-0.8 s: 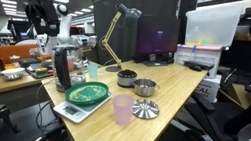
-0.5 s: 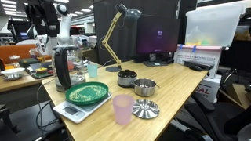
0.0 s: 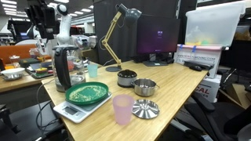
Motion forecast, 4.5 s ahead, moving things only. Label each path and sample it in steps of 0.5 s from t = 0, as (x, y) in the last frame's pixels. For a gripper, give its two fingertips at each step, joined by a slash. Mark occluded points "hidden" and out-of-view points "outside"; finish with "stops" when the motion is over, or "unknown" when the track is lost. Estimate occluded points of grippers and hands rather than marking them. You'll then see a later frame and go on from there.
glass electric kettle with black handle: (69, 68) (69, 68) (69, 68) (69, 68) (69, 68) (69, 68) (70, 68) (70, 67) (74, 64) (74, 64)
black robot gripper: (44, 39)/(51, 39) (47, 42)/(51, 42) (49, 46)/(52, 45) (51, 49)/(54, 49) (51, 51)/(54, 51) (53, 53)/(56, 53) (51, 54)/(54, 53) (49, 54)/(52, 54) (50, 60)/(54, 59) (55, 49)/(58, 48)

